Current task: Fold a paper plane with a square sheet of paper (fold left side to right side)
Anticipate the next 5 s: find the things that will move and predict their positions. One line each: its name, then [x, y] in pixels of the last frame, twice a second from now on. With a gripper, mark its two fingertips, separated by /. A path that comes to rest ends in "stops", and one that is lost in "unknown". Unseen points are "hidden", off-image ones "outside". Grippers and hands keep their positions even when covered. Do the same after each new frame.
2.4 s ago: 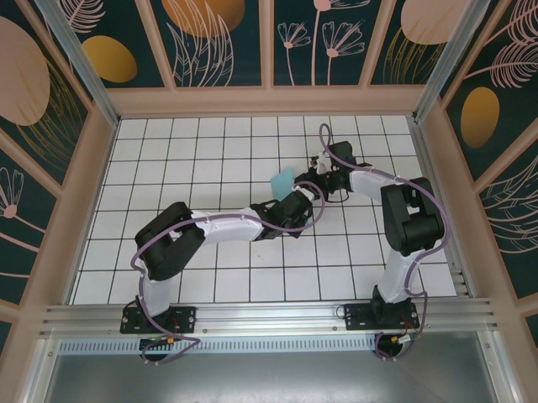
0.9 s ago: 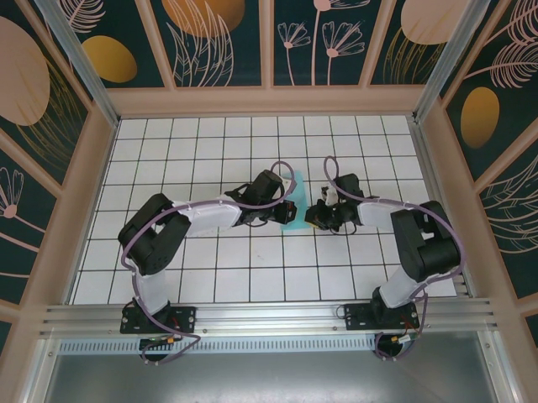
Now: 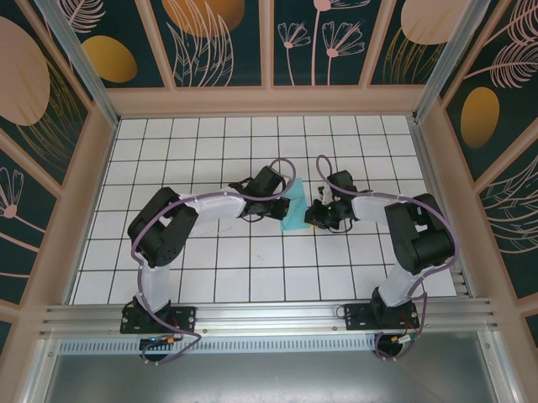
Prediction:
robot's left gripper: [284, 210]/[284, 210] [284, 208]/[284, 208] [283, 209]/[283, 209] [283, 210]/[283, 210] [283, 210]/[283, 210] [283, 210]/[283, 210] [283, 210]/[284, 210] [279, 195]/[284, 196] [291, 212]/[296, 214] [292, 221]/[297, 222] [290, 223]/[296, 225]
robot's right gripper: [306, 221]/[308, 222] [306, 221]/[308, 222] [306, 221]/[308, 222] [305, 221]/[308, 222] [301, 204]/[303, 204] [291, 204]/[293, 205] [295, 207]/[296, 208] stops

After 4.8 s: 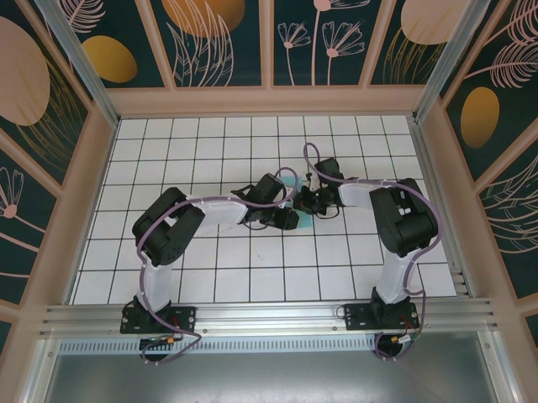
robot's left gripper: [291, 222]/[297, 223] [289, 225]/[295, 226] [290, 225]/[294, 226] [290, 225]/[294, 226] [290, 225]/[294, 226] [289, 225]/[294, 226] [283, 232]/[288, 234] [263, 224]/[271, 225] [280, 205]/[291, 205] [282, 203]/[287, 203] [280, 203]/[283, 203]
robot's right gripper: [295, 207]/[296, 208] [295, 207]/[296, 208] [295, 203]/[295, 203] [291, 211]/[291, 211] [299, 204]/[299, 204] [306, 199]/[306, 200] [305, 198]/[305, 198] [305, 192]/[309, 194] [315, 187]/[325, 191] [312, 194]/[321, 197] [295, 202]/[304, 206]

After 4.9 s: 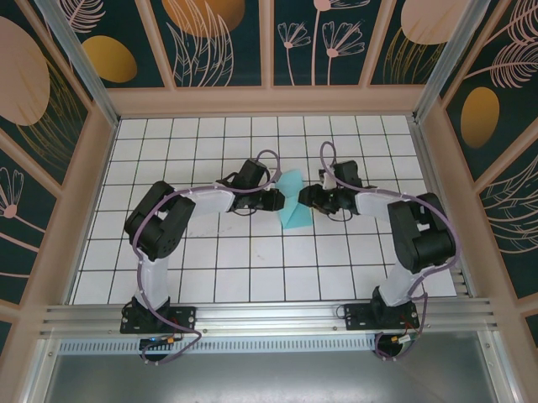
light blue paper sheet: [293, 199] [293, 198] [306, 158] [299, 146] [294, 143] [293, 147] [287, 150] [272, 177] [264, 189] [269, 191] [272, 193]
robot's left gripper: [280, 203]/[283, 203] [275, 201]/[283, 202] [252, 172]/[273, 171] [275, 166]/[283, 162] [285, 171]/[288, 169] [286, 170]/[287, 170] [280, 176]/[280, 176] [257, 199]/[257, 200] [256, 207]/[263, 213] [267, 187]/[291, 195] [235, 184]/[255, 178]
robot's right gripper: [298, 199]/[307, 203] [291, 203]/[293, 204] [308, 168]/[308, 168] [301, 149]/[302, 149] [294, 146]/[294, 147] [293, 149]/[293, 149] [315, 148]/[322, 154] [347, 166]/[361, 174] [356, 174]/[369, 182] [333, 186]/[345, 193] [284, 170]/[294, 175]

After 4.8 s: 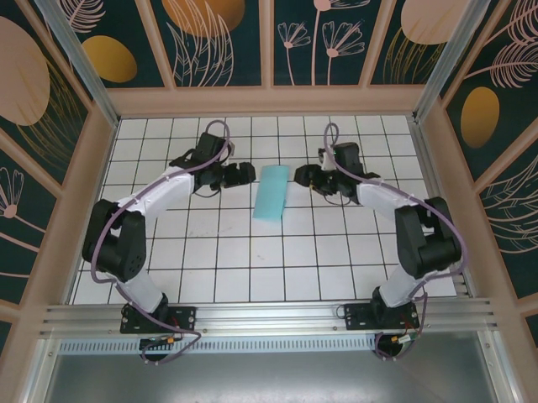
robot's left gripper: [231, 181]/[252, 176] [237, 185]/[256, 179] [241, 193]/[258, 188] [249, 192]/[263, 187] [258, 191]/[263, 189] [256, 198]/[256, 198] [256, 199]/[256, 199] [257, 200]/[257, 200] [257, 201]/[258, 200] [254, 203]/[257, 201] [248, 185]/[254, 182]
robot's right gripper: [295, 178]/[305, 183] [277, 175]/[286, 179] [277, 179]/[285, 183] [278, 182]/[285, 184] [278, 182]/[285, 184] [285, 177]/[298, 176] [268, 229]/[284, 214] [255, 230]/[268, 212] [256, 221]/[263, 211] [259, 217]/[259, 217] [259, 219]/[259, 218]

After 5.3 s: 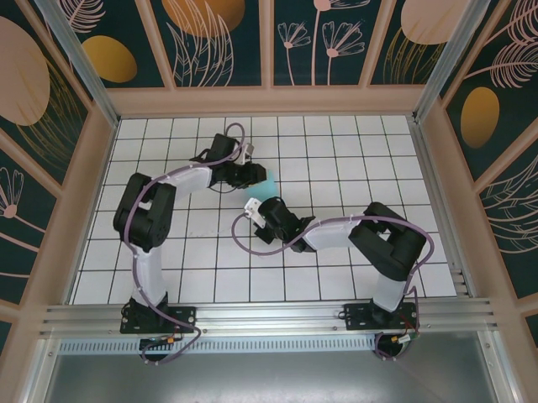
robot's left gripper: [261, 181]/[267, 178] [266, 189]/[272, 187] [267, 189]/[272, 187] [269, 190]/[274, 188] [269, 190]/[274, 188] [269, 190]/[274, 188] [265, 179]/[274, 176] [249, 178]/[258, 175] [257, 191]/[262, 188] [262, 198]/[267, 196] [260, 201]/[265, 199]
robot's right gripper: [259, 219]/[259, 219] [261, 219]/[262, 219] [263, 207]/[263, 207] [268, 207]/[268, 207] stops

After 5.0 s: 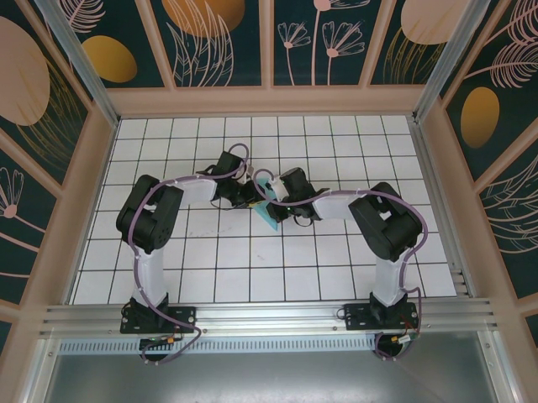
robot's left gripper: [260, 201]/[265, 199] [259, 203]/[263, 201] [259, 203]/[263, 201] [259, 203]/[263, 201] [259, 203]/[263, 201] [259, 203]/[265, 200] [262, 182]/[270, 178] [263, 188]/[270, 185] [263, 188]/[270, 185] [263, 188]/[270, 186] [261, 185]/[270, 181]

